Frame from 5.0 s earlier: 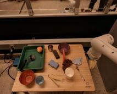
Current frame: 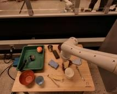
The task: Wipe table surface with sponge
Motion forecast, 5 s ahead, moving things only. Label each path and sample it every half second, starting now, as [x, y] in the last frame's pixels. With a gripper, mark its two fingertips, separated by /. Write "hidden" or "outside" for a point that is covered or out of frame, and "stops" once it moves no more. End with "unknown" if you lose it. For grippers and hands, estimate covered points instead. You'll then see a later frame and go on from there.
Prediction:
robot's right gripper: [65, 68]/[59, 57] [62, 69]/[56, 58] [60, 71]/[54, 60] [59, 71]/[53, 61] [58, 71]/[53, 61] [58, 71]/[52, 61] [56, 69]/[53, 63] [56, 67]/[55, 65] [56, 69]/[53, 64] [57, 71]/[52, 61] [57, 70]/[51, 61]

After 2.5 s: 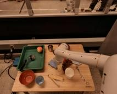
robot's right gripper: [58, 71]/[52, 61] [56, 69]/[53, 63] [56, 67]/[55, 65] [56, 69]/[53, 64] [57, 71]/[52, 61] [57, 70]/[51, 61] [56, 70]/[50, 60] [56, 70]/[52, 60] [56, 71]/[53, 61] [56, 71]/[53, 61] [55, 70]/[53, 62]

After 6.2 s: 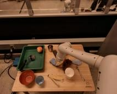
blue sponge: [54, 63] [54, 63] [54, 63] [54, 63] [54, 63] [53, 63] [49, 64] [52, 67] [58, 64] [53, 63] [50, 63]
robot's right gripper: [55, 65]/[55, 64] [55, 66]/[55, 65] [56, 66]/[55, 65] [55, 66]/[55, 65] [55, 66]/[54, 65] [55, 65]/[55, 63] [51, 67]/[50, 66] [54, 69]/[53, 68] [60, 67]/[59, 66] [56, 65]/[56, 64] [50, 66]/[49, 64]

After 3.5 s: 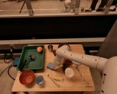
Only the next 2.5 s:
blue sponge: [52, 67] [58, 64] [53, 63] [50, 63] [52, 66] [58, 66]
robot's right gripper: [54, 69]/[53, 68] [60, 67]/[59, 66] [56, 65]/[56, 64] [50, 66]/[49, 64] [54, 70]/[53, 69] [61, 69]/[60, 68]

